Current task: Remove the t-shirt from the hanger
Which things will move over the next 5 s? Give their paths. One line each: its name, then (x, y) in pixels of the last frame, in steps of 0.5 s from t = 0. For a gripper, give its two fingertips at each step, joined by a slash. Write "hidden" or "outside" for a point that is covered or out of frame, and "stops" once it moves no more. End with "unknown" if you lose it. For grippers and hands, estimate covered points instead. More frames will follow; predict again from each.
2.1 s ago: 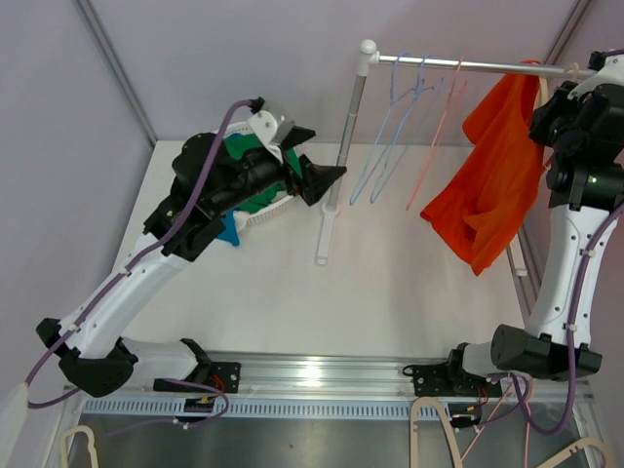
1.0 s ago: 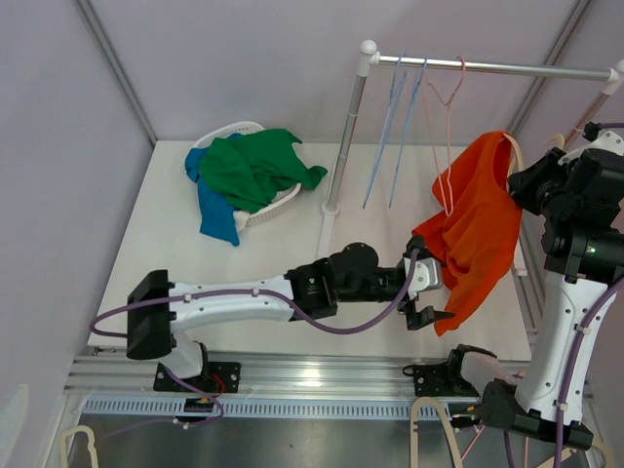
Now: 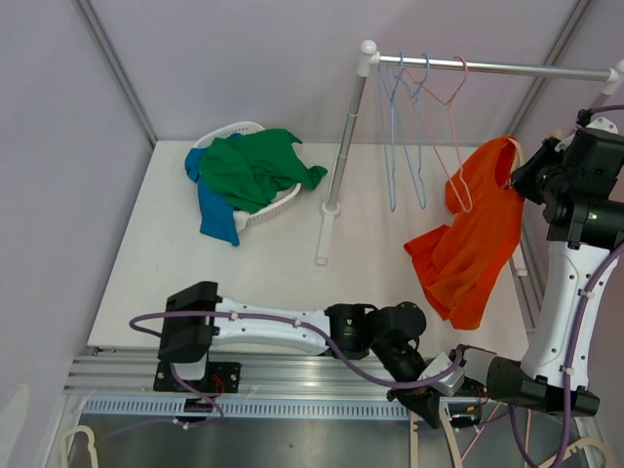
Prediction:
orange t-shirt: (470, 238) (472, 237) (474, 228) (473, 236) (463, 260) (466, 244) (468, 234) (467, 232) (463, 236) (456, 252) (466, 234)
beige wooden hanger: (507, 199) (510, 195) (510, 195) (507, 192) (498, 209) (499, 198) (497, 187) (493, 182) (488, 189) (486, 188) (489, 179)
robot's left gripper: (438, 426)/(438, 426) (445, 322)/(450, 361) (449, 277)/(472, 317) (474, 302)/(474, 302) (464, 387)/(464, 387) (469, 358)/(469, 370) (417, 270)/(451, 296) (471, 293)/(471, 293) (486, 305)/(486, 305) (405, 466)/(405, 466) (432, 360)/(432, 360)
robot's right gripper: (516, 175)/(519, 176) (521, 176)/(524, 178) (520, 176)/(523, 177) (516, 175)/(519, 177) (506, 185)/(508, 187) (505, 179)/(508, 180) (505, 165)/(508, 166) (500, 159)/(503, 160) (495, 166)/(498, 167) (487, 158)/(490, 159) (492, 148)/(495, 149)

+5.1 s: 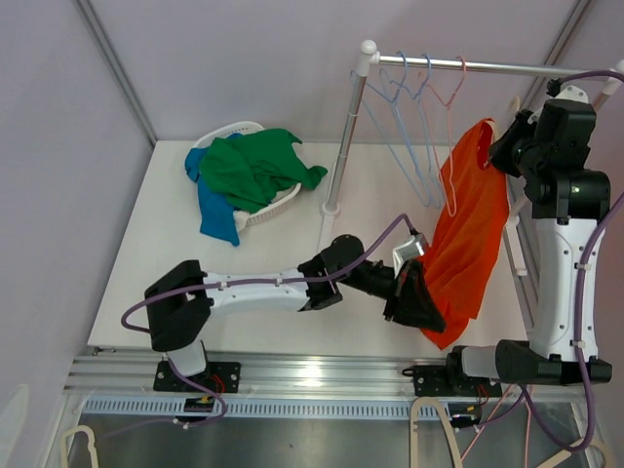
orange t-shirt: (467, 232) (464, 217) (462, 201) (464, 191) (460, 187) (456, 183) (456, 184) (455, 181) (453, 179) (451, 178) (459, 191)
beige wooden hanger: (489, 177) (490, 164) (490, 151) (495, 137) (490, 128) (485, 126) (485, 128) (483, 126) (481, 126) (474, 129) (486, 147)
robot's left gripper: (446, 326)/(444, 330) (433, 256)/(444, 286) (437, 240)/(463, 278) (447, 240)/(476, 282) (439, 233)/(470, 273) (433, 225)/(463, 262) (433, 227)/(463, 264) (433, 225)/(462, 262) (432, 226)/(462, 262) (430, 227)/(459, 263) (434, 226)/(464, 261)
robot's right gripper: (493, 148)/(496, 150) (488, 155)/(491, 156) (492, 138)/(496, 138) (506, 112)/(510, 113) (495, 94)/(498, 95) (488, 98)/(493, 100) (494, 80)/(510, 86) (490, 89)/(497, 91) (493, 90)/(494, 90) (489, 96)/(490, 97) (498, 118)/(499, 118)

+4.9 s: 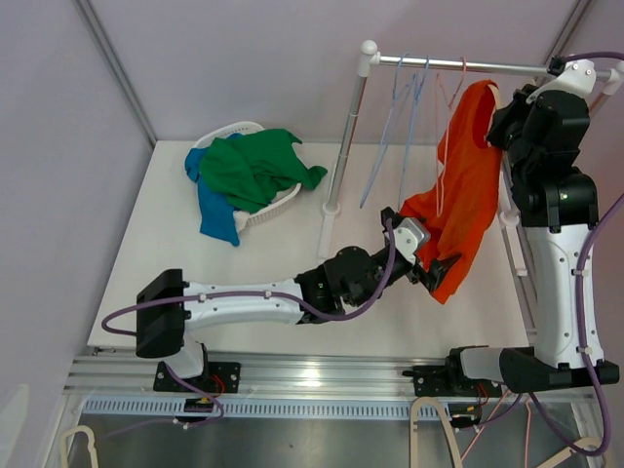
orange t-shirt: (460, 190) (456, 194) (456, 203) (452, 254) (457, 228) (455, 234) (457, 231) (460, 259) (446, 259) (419, 288) (392, 290)
beige wooden hanger: (487, 145) (485, 149) (487, 153) (487, 174) (487, 182) (488, 185) (488, 182) (484, 195) (482, 210) (479, 227) (486, 185)
robot's left gripper: (427, 220)/(460, 253) (473, 257)/(473, 258) (470, 281)/(470, 281) (424, 409)/(424, 409) (444, 338)/(444, 342) (430, 279)/(446, 313) (480, 300)/(480, 300) (483, 378)/(483, 378) (452, 361)/(452, 361) (410, 264)/(410, 264) (353, 245)/(353, 245)
robot's right gripper: (501, 114)/(502, 114) (499, 116)/(500, 117) (502, 114)/(503, 114) (498, 123)/(500, 124) (498, 139)/(499, 140) (499, 144)/(500, 144) (496, 139)/(497, 140) (489, 146)/(491, 147) (487, 142)/(488, 143) (488, 187)/(490, 187) (501, 128)/(503, 128)

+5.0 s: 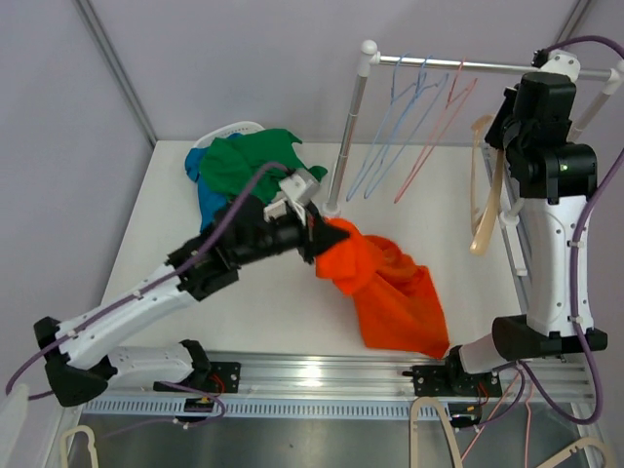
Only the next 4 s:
orange t-shirt: (390, 291) (239, 196) (241, 108) (262, 156) (263, 168) stops
beige wooden hanger: (487, 182) (502, 142) (493, 137) (488, 144) (491, 157) (508, 149) (508, 139) (515, 131) (519, 130)
robot's left gripper: (348, 233)/(348, 233) (253, 81)/(253, 81) outside (253, 132)/(253, 132) (241, 151)/(241, 151) (238, 162)/(238, 162) (224, 170)/(245, 153) (194, 165)/(223, 144) (212, 245)/(246, 239)
robot's right gripper: (502, 125)/(504, 126) (521, 84)/(523, 85) (505, 85)/(506, 85) (497, 97)/(498, 97) (502, 104)/(504, 105) (492, 94)/(536, 109) (499, 100)/(544, 116) (509, 120)/(555, 137) (477, 201)/(515, 215)

